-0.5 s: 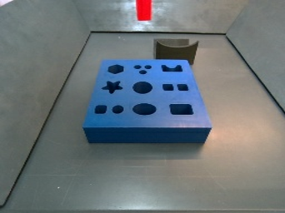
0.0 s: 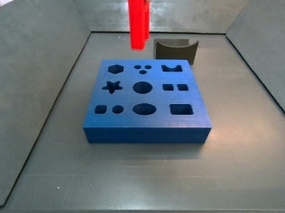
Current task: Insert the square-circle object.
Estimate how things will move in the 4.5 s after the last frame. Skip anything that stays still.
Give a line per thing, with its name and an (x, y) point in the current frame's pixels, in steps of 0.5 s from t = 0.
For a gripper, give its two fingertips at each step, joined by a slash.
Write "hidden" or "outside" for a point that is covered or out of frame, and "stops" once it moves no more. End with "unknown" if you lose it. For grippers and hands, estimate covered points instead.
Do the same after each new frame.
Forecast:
red square-circle peg: (139, 19) (122, 40) (105, 61) (97, 73) (97, 79) (97, 85) (102, 86) (104, 88) (102, 95) (102, 103)
robot gripper: (147, 4)/(133, 1) (129, 31)/(116, 27) (110, 59)/(100, 53) (101, 73)/(94, 65) (96, 80)/(96, 72) (94, 87)/(99, 78) (99, 87)/(104, 78) (101, 89)/(105, 80) (99, 96)/(103, 87) (99, 104)/(103, 95)

